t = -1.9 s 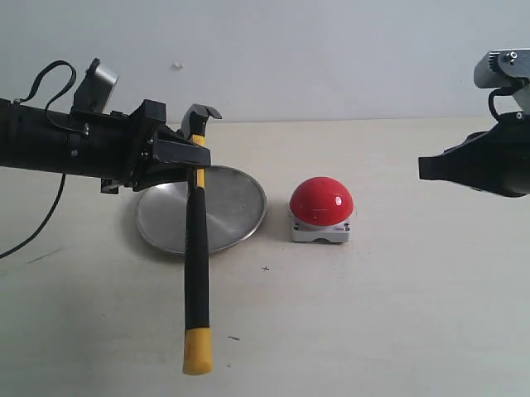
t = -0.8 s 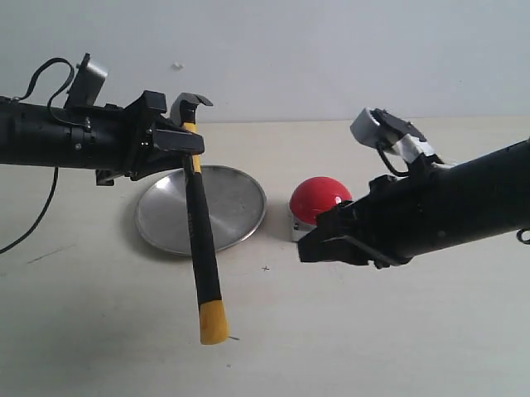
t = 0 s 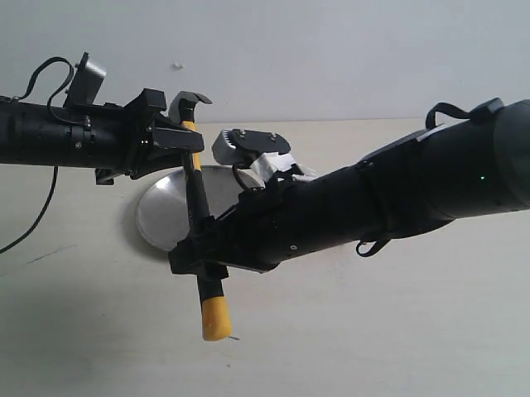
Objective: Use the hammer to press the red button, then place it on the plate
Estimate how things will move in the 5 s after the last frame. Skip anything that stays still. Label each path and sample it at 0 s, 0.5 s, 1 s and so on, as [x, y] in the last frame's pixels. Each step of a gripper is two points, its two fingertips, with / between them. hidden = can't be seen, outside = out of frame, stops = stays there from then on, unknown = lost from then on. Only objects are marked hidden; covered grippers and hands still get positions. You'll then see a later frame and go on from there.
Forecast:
black and yellow claw hammer: [201, 218] [201, 218] [202, 215] [201, 209] [202, 203] [212, 198] [229, 158] [311, 153] [388, 203] [411, 223] [419, 249]
robot's left gripper: [192, 154]/[204, 141] [192, 154]/[204, 140] [191, 154]/[203, 141] [187, 168]/[209, 146] [182, 183]/[211, 162] [172, 179]/[198, 160] [129, 148]/[130, 147] [61, 144]/[61, 144] outside outside outside
robot's right gripper: [168, 264]/[213, 253] [160, 268]/[200, 261] [172, 264]/[190, 262] [170, 255]/[188, 252] [178, 242]/[196, 239] [195, 229]/[213, 227] [209, 191]/[227, 188] [309, 198]/[329, 191] [370, 238]/[391, 230] [387, 254]/[409, 247] [399, 281]/[420, 273]

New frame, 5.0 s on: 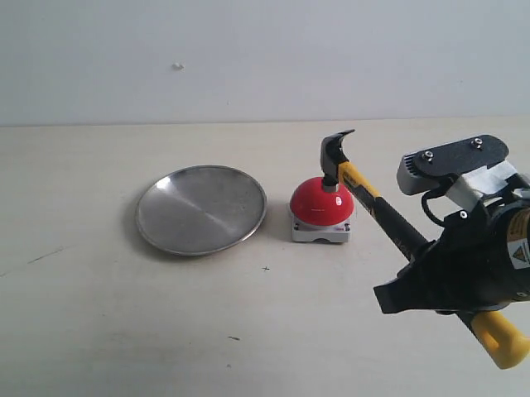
black and yellow claw hammer: [419, 249] [406, 231] [394, 218] [398, 199] [419, 161] [387, 184] [344, 124] [296, 124] [297, 108] [288, 89] [292, 81]
robot's right gripper: [399, 281]/[420, 273] [389, 259]/[409, 253] [375, 263]/[395, 256] [375, 207]/[396, 201] [397, 200]/[418, 195] [365, 221]/[385, 216] [316, 157]/[335, 160] [269, 162]/[290, 161] [284, 197]/[303, 186] [237, 139]/[257, 140] [171, 187]/[191, 191]

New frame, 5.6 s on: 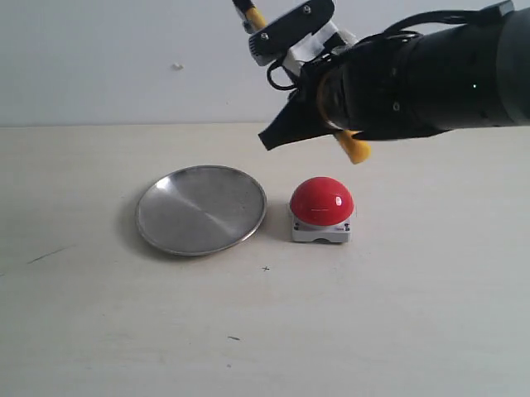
black and yellow claw hammer: [296, 70] [282, 180] [235, 184] [211, 192] [202, 204] [196, 208] [193, 208] [190, 209] stops
robot's right gripper: [305, 110]/[322, 99] [258, 209]/[279, 208] [195, 206]/[213, 215] [176, 213]/[190, 223] [166, 207]/[180, 216] [173, 217]/[186, 227] [166, 219]/[180, 228] [164, 218]/[178, 227] [159, 215]/[186, 232] [176, 211]/[206, 225] [199, 198]/[199, 198]

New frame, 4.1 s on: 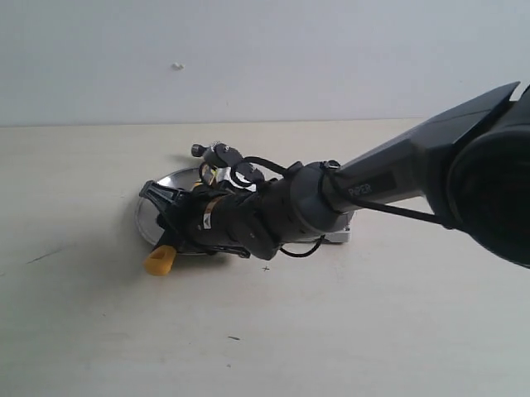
robot's right gripper: [160, 214]/[188, 231] [179, 209]/[204, 220] [208, 202]/[208, 202] [252, 228]/[252, 228] [250, 226]/[251, 226] [373, 139]/[373, 138] outside outside outside stops

